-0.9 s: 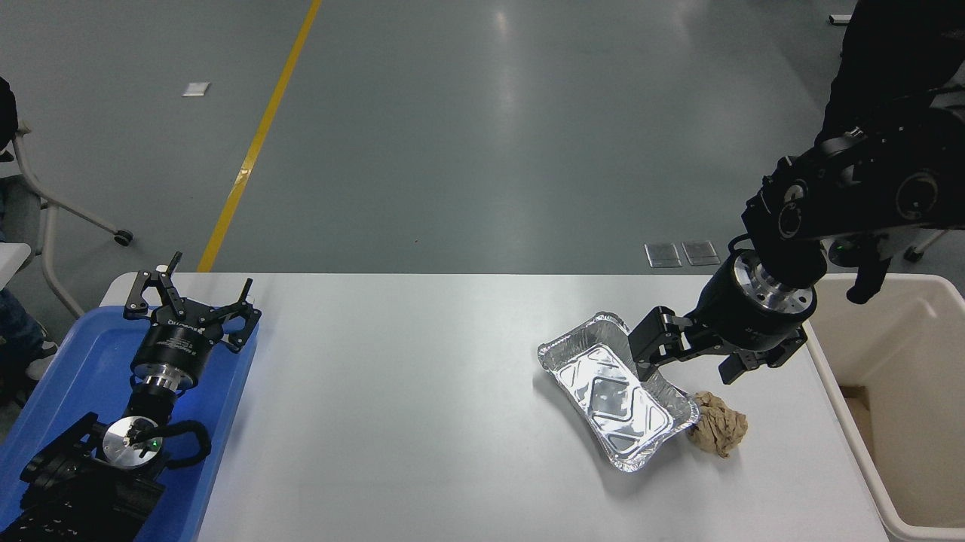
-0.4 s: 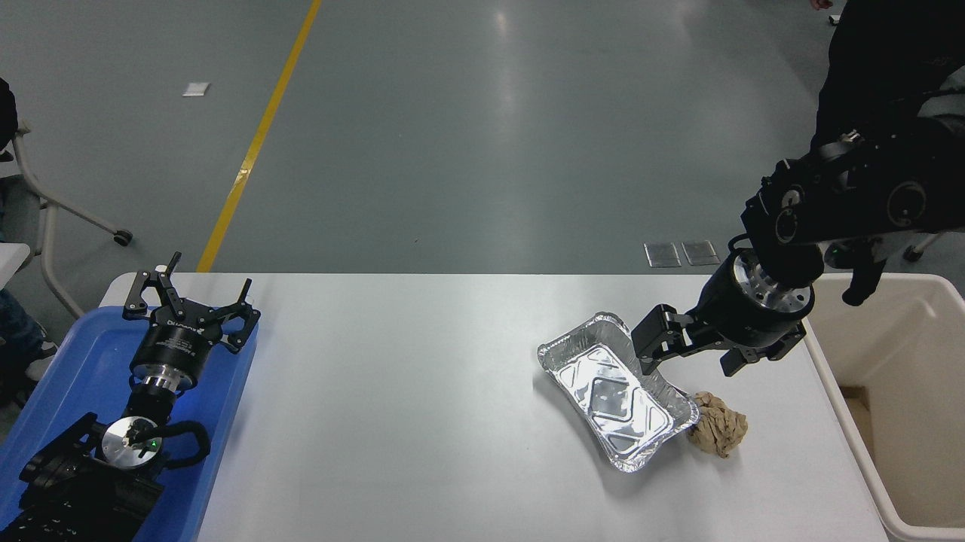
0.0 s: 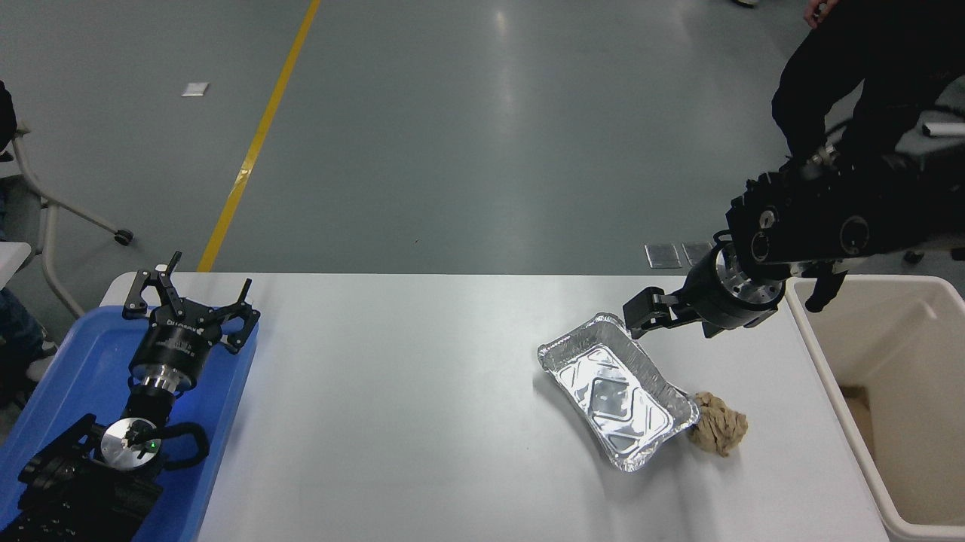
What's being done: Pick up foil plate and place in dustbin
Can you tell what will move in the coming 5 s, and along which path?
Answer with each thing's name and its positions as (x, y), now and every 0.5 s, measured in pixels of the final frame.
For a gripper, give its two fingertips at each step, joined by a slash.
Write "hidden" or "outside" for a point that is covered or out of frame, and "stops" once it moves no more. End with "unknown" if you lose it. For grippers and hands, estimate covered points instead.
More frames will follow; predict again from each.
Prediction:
silver foil tray: (617, 391) (617, 391) (617, 391) (617, 391) (611, 384) (642, 361) (703, 303) (765, 252) (829, 237) (946, 239) (959, 317)
robot's right gripper: (640, 330)/(708, 330) (648, 306)/(704, 302) (633, 334)/(686, 333) (634, 358)/(659, 359) (641, 375)/(641, 375) (672, 351)/(672, 351) (739, 291)/(739, 291) (808, 226)/(808, 226) (870, 222)/(870, 222) outside outside

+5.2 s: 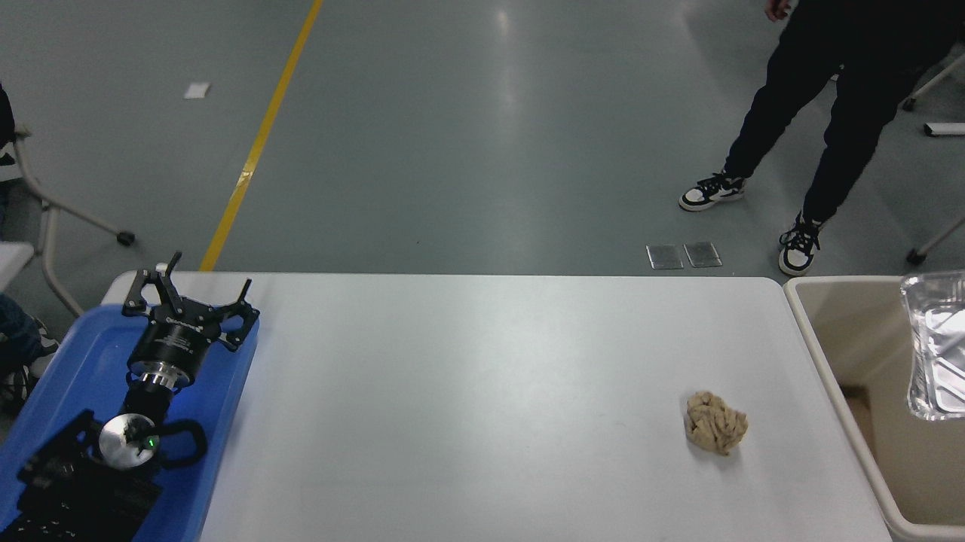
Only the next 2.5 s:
silver foil tray: (963, 346) (920, 382) (907, 430) (879, 479) stops
robot's right gripper: outside outside (931, 380)/outside (886, 343)/(961, 353) (751, 310)/(819, 324) (658, 330)/(731, 337)

